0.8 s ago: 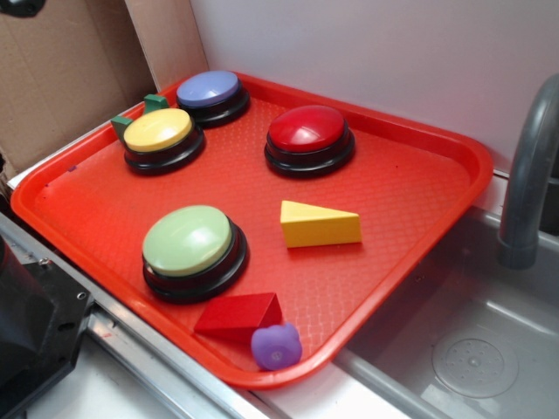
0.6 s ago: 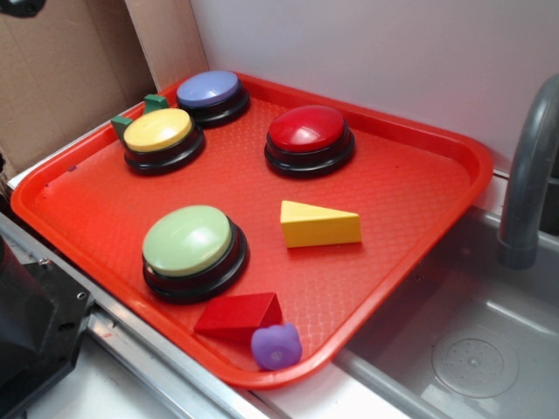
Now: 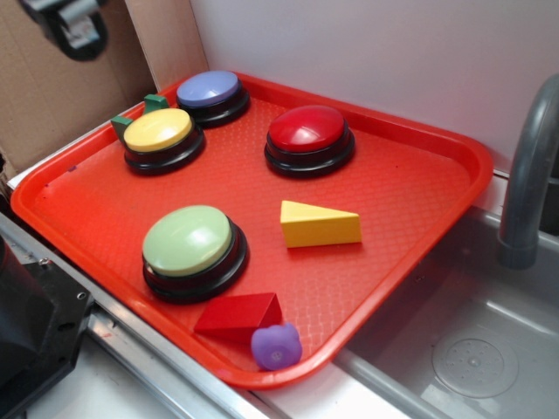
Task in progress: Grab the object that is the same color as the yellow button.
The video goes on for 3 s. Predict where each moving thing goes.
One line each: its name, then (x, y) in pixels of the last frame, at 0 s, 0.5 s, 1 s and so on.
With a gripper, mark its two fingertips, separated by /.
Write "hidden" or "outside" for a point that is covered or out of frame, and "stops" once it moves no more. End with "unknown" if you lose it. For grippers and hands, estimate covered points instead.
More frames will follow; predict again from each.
yellow wedge block: (319, 225) (319, 225) (319, 225) (325, 233) (327, 236) (260, 154) (219, 106)
robot's right gripper: (74, 31)/(101, 56) (206, 92)/(225, 138) (290, 176)/(304, 228) (315, 223)/(329, 273) (317, 229)/(331, 265) (266, 159)/(289, 184) (151, 81)/(182, 91)

